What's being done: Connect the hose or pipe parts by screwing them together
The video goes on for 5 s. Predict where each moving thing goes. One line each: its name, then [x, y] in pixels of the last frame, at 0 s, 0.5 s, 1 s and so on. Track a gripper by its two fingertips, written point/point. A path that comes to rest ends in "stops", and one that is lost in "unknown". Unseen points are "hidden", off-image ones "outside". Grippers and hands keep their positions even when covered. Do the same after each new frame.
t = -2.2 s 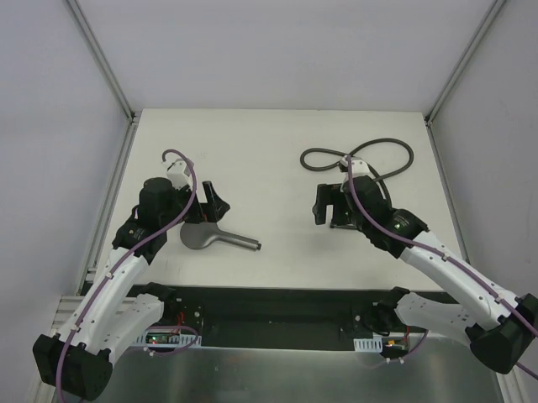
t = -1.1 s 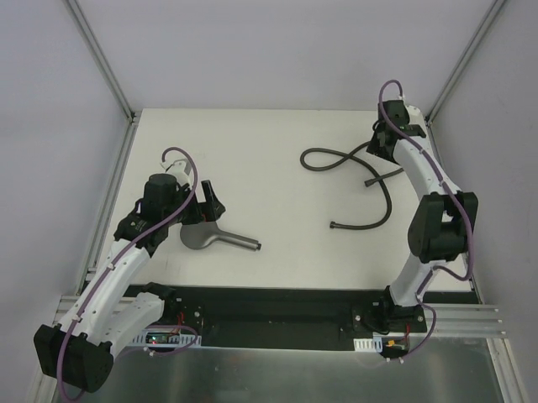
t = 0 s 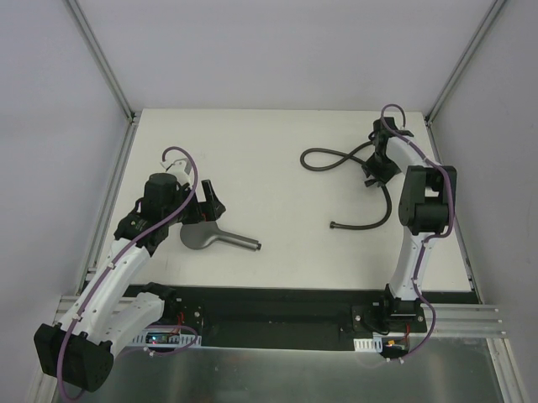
dark flexible hose: [360, 174] [358, 175] [345, 185] [340, 190] [339, 191] [339, 191] [338, 193] [337, 196] stops
robot's left gripper: [197, 208]/[224, 206] [198, 209]/[224, 206] [199, 209]/[225, 207] [199, 209]/[225, 207] [198, 208]/[224, 206] [199, 209]/[224, 205] [213, 217]/[235, 210] [236, 214]/[252, 205] [246, 222]/[257, 213] [256, 218]/[257, 218] [256, 221]/[257, 220]
robot's right gripper: [370, 177]/[380, 185] [366, 183]/[368, 184] [288, 218]/[290, 220] [266, 213]/[281, 221] [274, 212]/[284, 202] [268, 221]/[275, 212] [273, 224]/[274, 223] [262, 222]/[262, 221] [260, 224]/[260, 224] [260, 226]/[261, 226] [254, 230]/[259, 219]

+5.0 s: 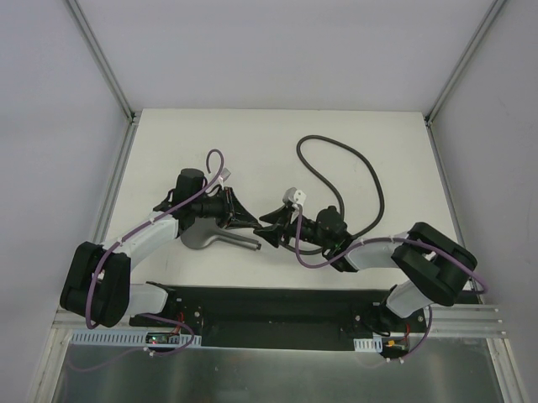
gray shower head: [214, 238] [214, 238] [214, 238] [214, 238] [214, 238] [214, 237] [211, 228] [207, 199] [203, 186] [202, 182] [202, 182]
robot's left gripper: [256, 221]/[257, 220] [256, 222]/[257, 221] [254, 224]/[257, 221] [230, 231]/[247, 216] [221, 237]/[235, 219] [224, 249]/[234, 233] [223, 245]/[227, 239] [220, 210]/[225, 205] [220, 197]/[224, 193] [218, 196]/[222, 191] [219, 194]/[223, 189]
robot's right gripper: [253, 230]/[259, 219] [252, 231]/[256, 225] [254, 230]/[255, 228] [275, 236]/[277, 233] [289, 241]/[291, 239] [292, 243]/[294, 240] [294, 247]/[296, 245] [277, 236]/[279, 233] [258, 222]/[261, 218] stops

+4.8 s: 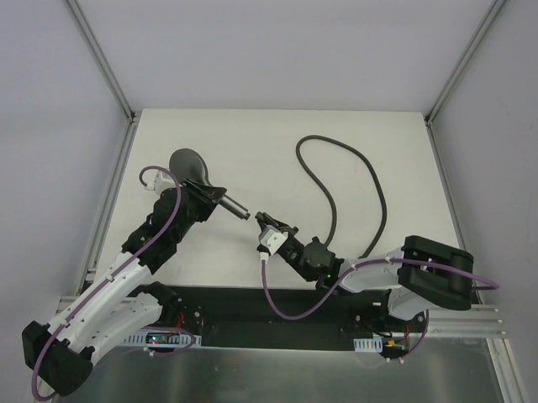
robot's right gripper: [259, 218]/[262, 215] [259, 220]/[261, 217] [257, 223]/[259, 220] [253, 223]/[255, 220] [252, 224]/[255, 221] [253, 223]/[255, 220] [252, 224]/[255, 221] [252, 225]/[254, 222] [250, 225]/[252, 222] stops

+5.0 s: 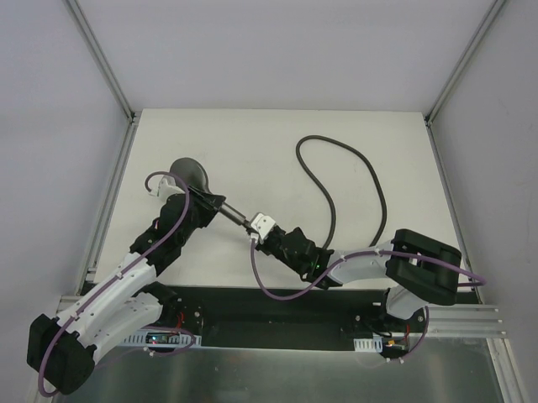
gray shower head: [201, 188] [205, 188] [211, 189] [219, 191] [227, 192] [233, 195] [228, 203] [211, 200] [205, 196] [200, 196] [202, 199]
robot's left gripper: [220, 203]/[224, 198] [225, 202]/[229, 198] [231, 203]/[235, 200] [237, 205]/[241, 203] [243, 206]/[247, 207] [244, 207]/[248, 208] [237, 220]/[242, 218] [222, 215]/[227, 212] [219, 211]/[224, 207] stops
robot's right gripper: [248, 227]/[251, 224] [252, 227]/[254, 224] [257, 229]/[259, 226] [259, 235]/[260, 233] [259, 243]/[260, 241] [257, 247]/[258, 245] [256, 238]/[260, 226] [246, 243]/[258, 222] [241, 249]/[253, 227] [242, 235]/[243, 232] [242, 239]/[243, 235]

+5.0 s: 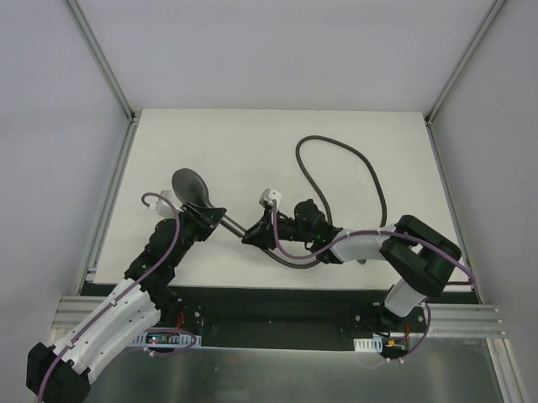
gray shower head: [202, 200] [207, 200] [188, 196] [177, 203] [180, 207] [183, 198] [186, 180] [187, 177] [182, 176] [178, 175] [177, 177]
robot's left gripper: [221, 213]/[224, 209] [224, 215]/[228, 212] [205, 211]/[211, 206] [191, 217]/[196, 212] [192, 221]/[197, 215] [198, 221]/[203, 215] [205, 192]/[210, 188] [206, 192]/[210, 186] [203, 191]/[206, 185] stops
robot's right gripper: [242, 239]/[243, 235] [245, 242]/[252, 224] [250, 246]/[259, 228] [242, 259]/[247, 245] [240, 261]/[242, 253] [239, 243]/[240, 241] [243, 223]/[245, 220] [244, 219]/[246, 216] [236, 217]/[238, 215] stops

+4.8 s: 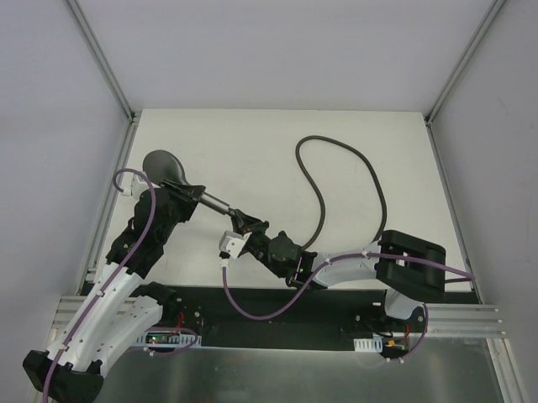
gray shower head: [177, 177] [177, 178] [177, 177] [183, 178] [187, 180] [192, 179] [200, 179] [208, 179] [210, 181] [214, 181] [218, 181]
robot's left gripper: [200, 193]/[203, 186] [200, 194]/[203, 188] [201, 194]/[205, 189] [207, 193]/[211, 188] [211, 195]/[214, 192] [216, 195]/[219, 192] [223, 192]/[227, 191] [228, 196]/[232, 195] [230, 200]/[235, 199] [231, 200]/[235, 201] [236, 199]/[239, 201]
robot's right gripper: [233, 215]/[235, 212] [233, 215]/[234, 212] [232, 215]/[234, 212] [236, 216]/[238, 213] [239, 219]/[241, 216] [244, 217]/[245, 215] [247, 218]/[248, 216] [248, 226]/[249, 224] [250, 231]/[251, 229] stops

